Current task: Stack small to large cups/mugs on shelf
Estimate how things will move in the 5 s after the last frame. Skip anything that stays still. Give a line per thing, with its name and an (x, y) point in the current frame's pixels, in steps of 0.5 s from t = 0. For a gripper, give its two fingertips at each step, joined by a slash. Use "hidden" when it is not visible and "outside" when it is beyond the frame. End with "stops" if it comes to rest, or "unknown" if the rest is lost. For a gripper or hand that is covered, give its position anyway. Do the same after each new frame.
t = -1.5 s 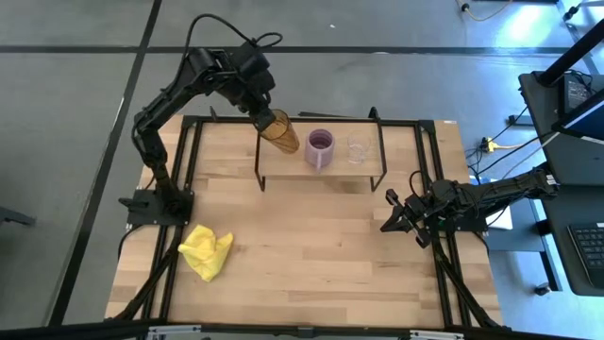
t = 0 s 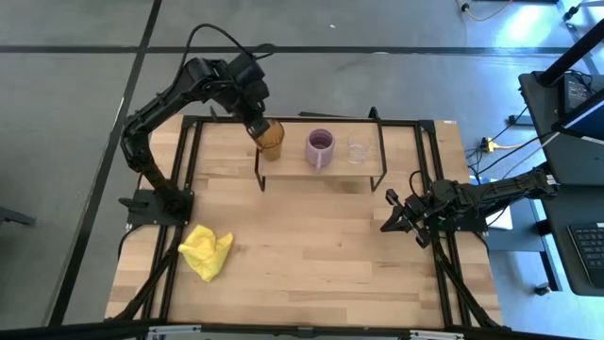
robot's left gripper: (261, 122)/(262, 123) (266, 121)/(267, 123) (267, 119)/(268, 120) (267, 119)/(268, 119) (267, 118)/(267, 119) (273, 118)/(273, 119) (274, 118)/(275, 119) (269, 114)/(270, 117) (249, 119)/(250, 121) (247, 164)/(246, 167) (237, 188)/(236, 191)

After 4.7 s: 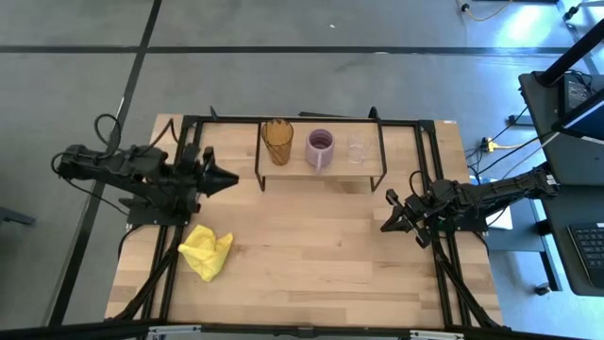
robot's left gripper: (239, 176)/(238, 179) (235, 193)/(235, 196) (234, 202)/(233, 205) stops

